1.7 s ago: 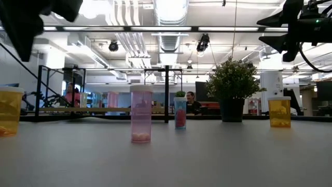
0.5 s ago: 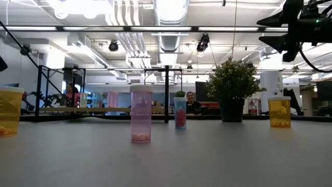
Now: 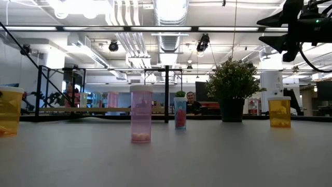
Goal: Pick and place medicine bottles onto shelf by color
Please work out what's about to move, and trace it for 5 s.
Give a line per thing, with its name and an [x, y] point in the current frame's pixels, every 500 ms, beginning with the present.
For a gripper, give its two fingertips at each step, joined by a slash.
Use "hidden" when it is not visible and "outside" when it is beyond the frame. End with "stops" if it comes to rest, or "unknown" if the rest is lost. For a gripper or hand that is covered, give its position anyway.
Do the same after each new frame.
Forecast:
orange pill bottle: [6, 111] [6, 111] [5, 111] [26, 91] [87, 68] [131, 67] [137, 78] [136, 87] [137, 94] [136, 98] [136, 99]
robot's left gripper: outside outside/[7, 111] [2, 121]/[13, 121] [20, 106]/[26, 105] [94, 66]/[103, 66] [139, 71]/[149, 70] [137, 81]/[146, 79] [136, 91]/[144, 90] [135, 97]/[143, 95] [133, 101]/[141, 100] [132, 102]/[142, 101]

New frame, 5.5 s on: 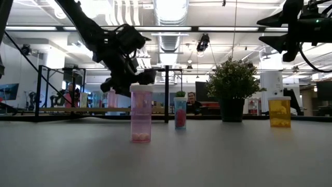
robot's left gripper: [135, 96]/[145, 94] [136, 78]/[146, 76] [147, 77]/[156, 71] [141, 92]/[151, 87] [138, 93]/[148, 90] [133, 92]/[144, 90] [135, 88]/[145, 85] [141, 86]/[151, 84] [139, 87]/[149, 86] [148, 68]/[157, 63] [158, 58]/[166, 51]

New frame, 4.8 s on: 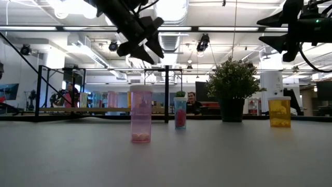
robot's left gripper: [153, 62]/[161, 57] [170, 41]/[179, 28] [181, 49]/[193, 36] [181, 74]/[194, 67] [176, 60]/[189, 49] [69, 38]/[91, 17] outside outside outside outside outside

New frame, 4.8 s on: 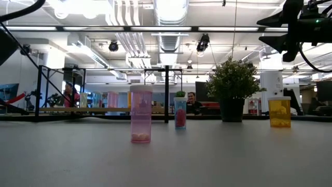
pale yellow pill bottle: hidden [15, 101] [98, 108] [106, 111] [102, 113] [108, 115] [102, 117] [102, 118] stops
robot's left gripper: outside outside [90, 109]/[96, 109] [101, 112]/[103, 112] [94, 114]/[94, 115] [101, 116]/[105, 116] [96, 118]/[102, 118] [94, 118]/[104, 118] [98, 102]/[107, 98] [119, 99]/[103, 101] [117, 105]/[97, 107]

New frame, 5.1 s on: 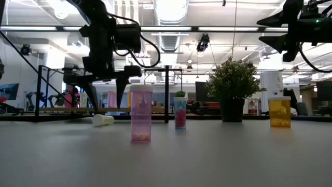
pale yellow pill bottle: [103, 120] [103, 120] [101, 120] [103, 119] [117, 102] [109, 92] [101, 82] [92, 71] [82, 80] [77, 88] [79, 91]
robot's left gripper: [117, 107]/[98, 110] [112, 118]/[93, 121] [109, 122]/[94, 124] [107, 122]/[100, 123] [121, 104]/[117, 106] [123, 77]/[125, 76] [106, 71]/[110, 71] [93, 73]/[96, 73] [80, 82]/[84, 81] [76, 90]/[80, 90] [77, 93]/[82, 93]

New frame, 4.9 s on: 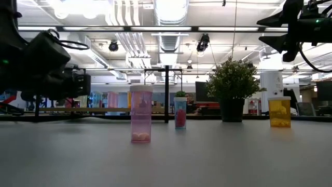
pale yellow pill bottle: [78, 90] [81, 93] [82, 95] [81, 97] [81, 98] [81, 99] [80, 99] [79, 99] [79, 99] hidden hidden
robot's left gripper: [76, 92]/[81, 91] [80, 96]/[85, 95] [79, 96]/[84, 96] [77, 99]/[82, 99] [78, 100]/[83, 99] [76, 100]/[81, 100] [75, 100]/[80, 100] [74, 101]/[82, 101] [75, 102]/[85, 102] [72, 103]/[82, 104] [72, 103]/[82, 104]

